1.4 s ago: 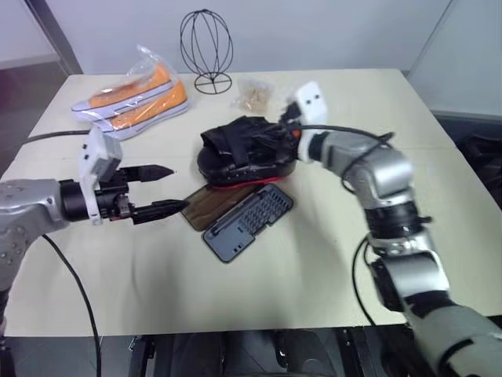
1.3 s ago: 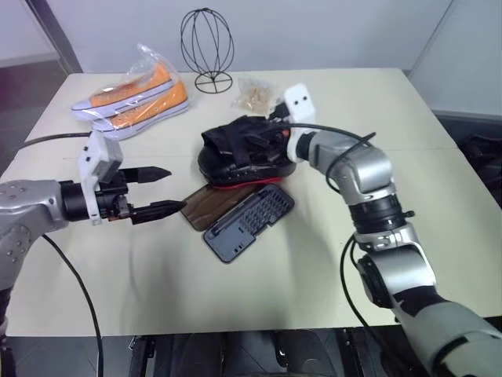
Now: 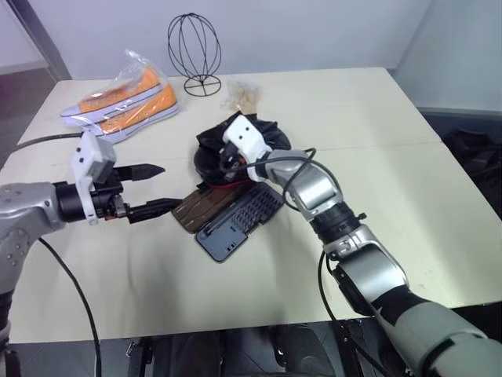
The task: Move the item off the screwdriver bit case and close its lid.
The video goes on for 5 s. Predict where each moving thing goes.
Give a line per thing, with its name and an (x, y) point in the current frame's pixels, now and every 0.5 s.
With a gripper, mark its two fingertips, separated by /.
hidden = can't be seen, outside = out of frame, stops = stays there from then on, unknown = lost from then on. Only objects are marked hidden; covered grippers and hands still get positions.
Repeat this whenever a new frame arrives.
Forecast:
black and red boxing mitt: (242, 151) (359, 106) (418, 192) (424, 202) (427, 204) (431, 206) (434, 207) stops
screwdriver bit case with tinted lid: (228, 211) (235, 212) (230, 212) (231, 212) (236, 211) (241, 209) (246, 208) (247, 213) (250, 232) (257, 236) (257, 236)
left gripper: (166, 170)/(184, 201) (175, 170)/(190, 202) (198, 174)/(206, 209) (166, 169)/(184, 196) (166, 172)/(186, 195) (184, 172)/(202, 194) (201, 175)/(215, 192) (214, 190)/(215, 192) (219, 200)/(220, 203) (235, 199)/(238, 202) (234, 193)/(236, 201)
right gripper: (222, 149)/(221, 159) (333, 93)/(331, 102) (392, 185)/(390, 193) (369, 157)/(358, 196) (337, 191)/(336, 237) (335, 200)/(333, 245) (333, 208)/(331, 252) (336, 208)/(333, 252) (345, 207)/(342, 252) (348, 219)/(348, 266) (348, 217)/(346, 262)

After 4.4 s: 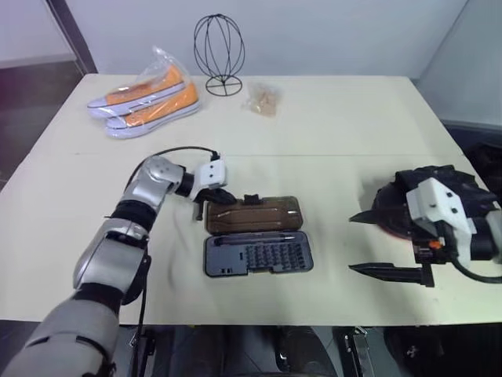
black and red boxing mitt: (438, 210) (438, 210) (429, 204) (430, 205) (429, 204) (429, 204) (428, 204) (425, 203) (423, 202) (425, 203) (429, 206)
left gripper: (235, 200)/(237, 202) (238, 198)/(240, 201) (218, 172)/(218, 201) (220, 215)/(221, 235) (221, 261)/(223, 265) (226, 257)/(227, 260) (229, 254)/(229, 257) (226, 254)/(227, 257) (226, 254)/(227, 257) (223, 220)/(226, 227) (217, 164)/(224, 178)
right gripper: (348, 220)/(348, 266) (349, 218)/(347, 263) (342, 214)/(341, 258) (329, 198)/(325, 238) (313, 182)/(306, 219) (295, 186)/(290, 208) (280, 191)/(276, 204) (274, 195)/(274, 200) (270, 194)/(270, 197) (276, 190)/(276, 193) (282, 191)/(283, 194)

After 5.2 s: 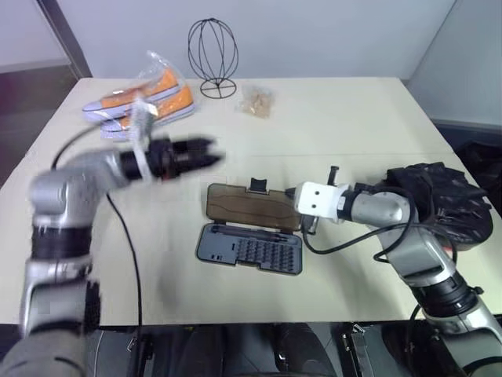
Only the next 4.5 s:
screwdriver bit case with tinted lid: (251, 229) (251, 230) (253, 231) (253, 234) (254, 244) (253, 251) (251, 251) (250, 250) (248, 247) (246, 247)
left gripper: (215, 141)/(223, 158) (208, 137)/(219, 144) (219, 169)/(225, 174) (227, 191)/(230, 194) (235, 203)/(237, 207) (247, 212)/(249, 215) (260, 218)/(261, 221) (259, 225)/(260, 229) (244, 220)/(243, 227) (229, 213)/(226, 225)
right gripper: (285, 191)/(285, 194) (287, 185)/(286, 197) (290, 177)/(287, 199) (301, 173)/(292, 209) (311, 219)/(303, 254) (292, 257)/(288, 280) (254, 270)/(254, 276) (251, 268)/(251, 272) (267, 262)/(265, 279) (292, 256)/(285, 292)

